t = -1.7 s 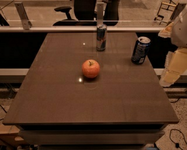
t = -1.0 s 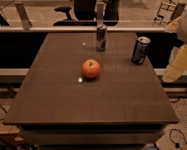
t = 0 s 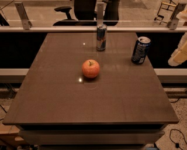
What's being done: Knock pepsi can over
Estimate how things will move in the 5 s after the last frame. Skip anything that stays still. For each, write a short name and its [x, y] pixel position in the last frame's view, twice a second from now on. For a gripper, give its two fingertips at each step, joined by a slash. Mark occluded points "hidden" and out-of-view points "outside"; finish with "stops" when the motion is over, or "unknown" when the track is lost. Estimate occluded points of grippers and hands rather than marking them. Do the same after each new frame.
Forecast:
robot gripper: [171, 64]/[177, 16] [172, 58]/[185, 16] [172, 56]/[186, 18] [171, 56]/[186, 21] [167, 54]/[183, 24] [164, 53]/[176, 26] [160, 53]/[171, 28] [158, 54]/[168, 29] [158, 55]/[165, 30] [158, 56]/[161, 32] [156, 56]/[158, 33]

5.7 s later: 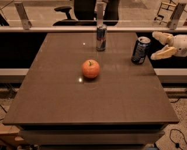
blue pepsi can: [141, 51] [141, 51] [141, 51] [141, 51] [141, 51] [141, 51] [142, 48] [142, 46] [142, 45] stops
robot gripper: [152, 57]/[153, 34] [147, 59]/[148, 36] [143, 60]/[143, 37] [137, 56]/[139, 42] [135, 53]/[138, 44] [135, 53]/[138, 44] [136, 51]/[138, 42] [136, 50]/[137, 41] stops

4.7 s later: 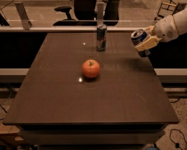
blue pepsi can: [142, 43] [142, 45] [141, 47] [141, 48] [141, 49] [139, 51] [138, 53] [139, 55] [139, 56] stops
robot gripper: [136, 49]/[136, 40] [136, 51]/[136, 42] [134, 53]/[134, 44] [134, 55]/[134, 45] [134, 56]/[134, 47] [133, 58]/[133, 49] [133, 60]/[133, 51] [133, 63]/[133, 53] [134, 64]/[134, 55] stops

